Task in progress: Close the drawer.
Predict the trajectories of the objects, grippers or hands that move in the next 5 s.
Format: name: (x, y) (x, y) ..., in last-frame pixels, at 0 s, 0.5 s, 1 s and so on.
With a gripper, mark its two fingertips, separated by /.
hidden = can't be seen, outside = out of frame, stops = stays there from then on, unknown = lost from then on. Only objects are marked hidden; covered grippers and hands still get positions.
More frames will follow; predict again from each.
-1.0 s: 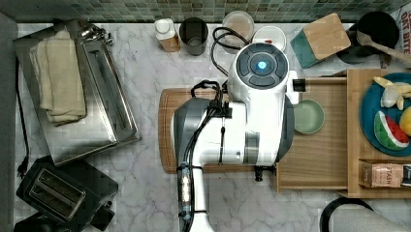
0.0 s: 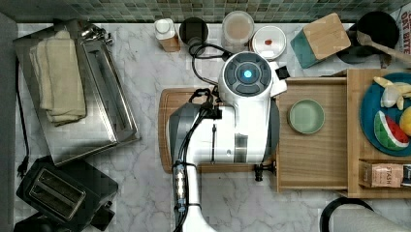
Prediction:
wooden drawer with black handle: (310, 133) (310, 133) (310, 133) (310, 133) (310, 133) (310, 133) (316, 133) (333, 133) (354, 133) (375, 133) (378, 133)
small green bowl: (307, 117) (307, 117) (307, 117) (307, 117) (307, 117) (307, 117) (313, 117) (330, 117) (341, 117) hidden hidden
gripper: (241, 104)/(235, 101) (225, 104)/(220, 103) (217, 113)/(211, 113) (227, 119)/(222, 119) (236, 126)/(230, 126) (240, 126)/(234, 126) (260, 130)/(255, 130) (276, 131)/(271, 132) (298, 130)/(292, 131) (322, 131)/(317, 131) (323, 130)/(318, 130)

